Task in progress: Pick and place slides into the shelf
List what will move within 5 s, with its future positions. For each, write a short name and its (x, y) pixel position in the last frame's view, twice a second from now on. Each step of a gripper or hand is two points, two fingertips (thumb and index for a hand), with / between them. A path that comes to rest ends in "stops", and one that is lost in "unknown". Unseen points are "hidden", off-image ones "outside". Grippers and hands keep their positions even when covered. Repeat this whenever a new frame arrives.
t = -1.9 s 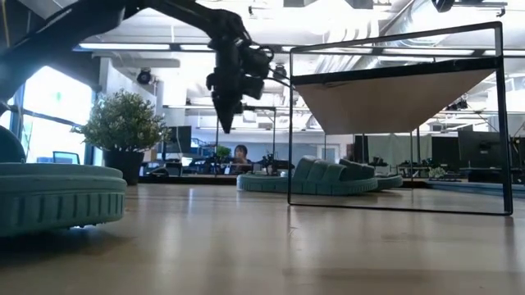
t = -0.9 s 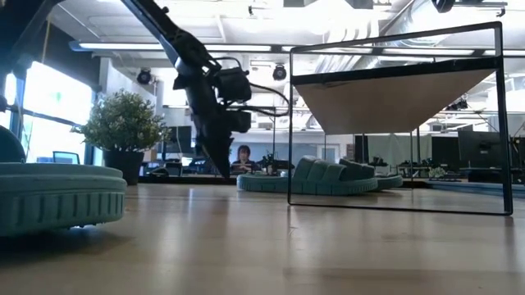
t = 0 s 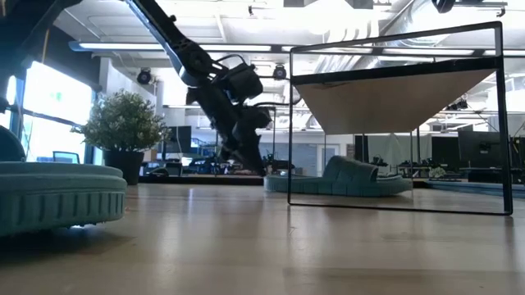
teal slide sandal: (343, 176) (343, 176) (343, 176) (343, 176) (343, 176) (343, 176) (343, 176) (343, 176) (347, 176) (351, 176) (354, 176)
teal slide sandal: (45, 193) (45, 193) (45, 193) (45, 193) (45, 193) (45, 193) (54, 196) (56, 202) (57, 205) (59, 208) (60, 208)
human hand: outside outside outside outside outside outside outside outside outside (49, 78)/(16, 201) (84, 80)/(37, 204)
robot's left gripper: (266, 174)/(266, 174) (280, 176)/(280, 176) (289, 166)/(289, 166) (239, 158)/(239, 158) (235, 163)/(235, 163) (250, 165)/(250, 165) (268, 165)/(268, 165) (279, 174)/(279, 174) (284, 177)/(284, 177) (288, 176)/(288, 176) (292, 174)/(292, 174)
robot's right gripper: outside outside (484, 85)/(484, 85) (475, 98)/(475, 98) (460, 146)/(460, 146) (460, 169)/(460, 169) (460, 169)/(460, 169) (458, 168)/(458, 168) (456, 167)/(456, 167) (449, 137)/(449, 137) (438, 119)/(438, 119)

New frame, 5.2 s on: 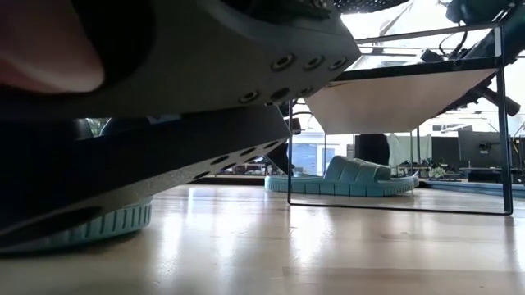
teal slide sandal: (61, 208) (61, 208) (61, 206) (61, 206) (61, 206) (61, 204) (61, 201) (61, 201) (61, 197) stops
black-framed wooden shelf: (387, 119) (381, 120) (378, 120) (377, 120) (367, 121) stops
human hand: (97, 80)/(45, 205) (129, 86)/(66, 205) (183, 84)/(89, 198) (194, 80)/(94, 197) (176, 79)/(86, 198) (170, 70)/(82, 193) (171, 56)/(82, 184) (177, 73)/(88, 191) (200, 91)/(94, 180) (99, 45)/(41, 141) (26, 11)/(4, 111)
robot's left gripper: (292, 174)/(292, 174) (293, 174)/(293, 174) (296, 173)/(296, 173) (295, 173)/(295, 173) (294, 173)/(294, 173) (295, 173)/(295, 173) (295, 173)/(295, 173) (294, 174)/(294, 174) (294, 173)/(294, 173) (289, 169)/(289, 169) (266, 174)/(266, 174)
robot's right gripper: (428, 119)/(428, 119) (414, 133)/(414, 133) (407, 135)/(407, 135) (440, 155)/(440, 155) (429, 183)/(429, 183) (427, 190)/(427, 190) (422, 184)/(422, 184) (411, 185)/(411, 185) (410, 183)/(410, 183) (409, 183)/(409, 183) (415, 184)/(415, 184)

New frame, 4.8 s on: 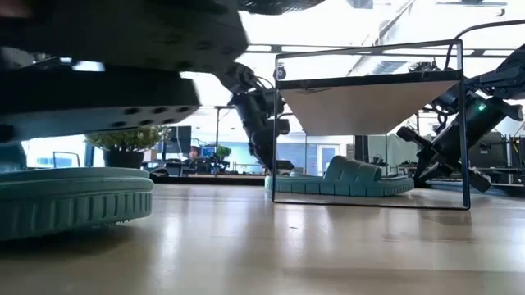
robot's left gripper: (275, 172)/(275, 172) (252, 161)/(252, 161) (251, 145)/(251, 145) (241, 167)/(241, 167) (254, 172)/(254, 172) (259, 157)/(259, 157) (267, 90)/(267, 90) (284, 20)/(284, 20) outside (253, 9)/(253, 9) (222, 136)/(222, 136)
robot's right gripper: (411, 184)/(411, 184) (418, 178)/(418, 178) (424, 169)/(424, 169) (428, 158)/(428, 158) (433, 159)/(433, 159) (425, 154)/(425, 154) (424, 153)/(424, 153) (425, 150)/(425, 150) (425, 150)/(425, 150) (424, 147)/(424, 147) (419, 145)/(419, 145)

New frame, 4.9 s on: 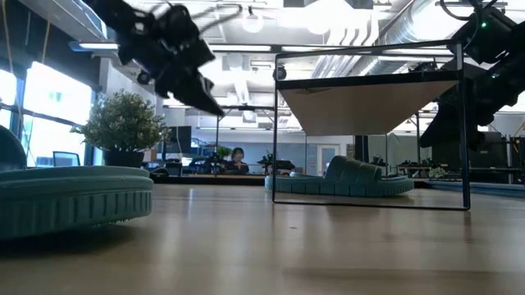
robot's left gripper: (223, 119)/(223, 119) (241, 161)/(241, 161) (247, 175)/(247, 175) (248, 176)/(248, 176) (249, 178)/(249, 178) (252, 177)/(252, 177) (260, 173)/(260, 173) (252, 174)/(252, 174) (252, 178)/(252, 178) (255, 177)/(255, 177) (258, 165)/(258, 165)
robot's right gripper: (419, 144)/(419, 144) (426, 153)/(426, 153) (424, 167)/(424, 167) (417, 174)/(417, 174) (412, 184)/(412, 184) (410, 181)/(410, 181) (407, 179)/(407, 179) (410, 184)/(410, 184) (406, 179)/(406, 179) stops

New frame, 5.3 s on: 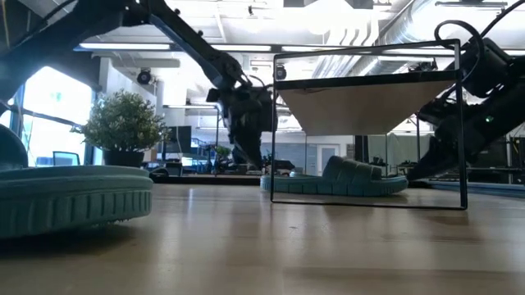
teal slide sandal: (335, 179) (335, 179) (337, 179) (342, 179) stops
robot's left gripper: (260, 169)/(260, 169) (255, 181)/(255, 181) (262, 181)/(262, 181) (270, 179)/(270, 179) (270, 179)/(270, 179) (271, 178)/(271, 178) (271, 178)/(271, 178) (271, 178)/(271, 178) (265, 176)/(265, 176) (240, 131)/(240, 131) (266, 162)/(266, 162)
robot's right gripper: (405, 178)/(405, 178) (404, 173)/(404, 173) (405, 181)/(405, 181) (415, 184)/(415, 184) (412, 183)/(412, 183) (412, 161)/(412, 161) (415, 182)/(415, 182) (414, 186)/(414, 186) stops

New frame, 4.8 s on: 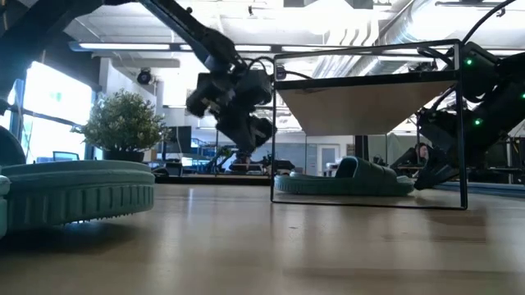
robot's left gripper: (252, 152)/(252, 152) (273, 164)/(273, 164) (265, 179)/(265, 179) (280, 188)/(280, 188) (289, 188)/(289, 188) (292, 187)/(292, 187) (293, 187)/(293, 187) (293, 188)/(293, 188) (294, 188)/(294, 188) (294, 186)/(294, 186) (294, 180)/(294, 180)
robot's right gripper: (414, 188)/(414, 188) (413, 187)/(413, 187) (412, 186)/(412, 186) (412, 185)/(412, 185) (408, 182)/(408, 182) (408, 180)/(408, 180) (408, 177)/(408, 177) (420, 184)/(420, 184) (443, 147)/(443, 147) (457, 119)/(457, 119) (457, 118)/(457, 118)

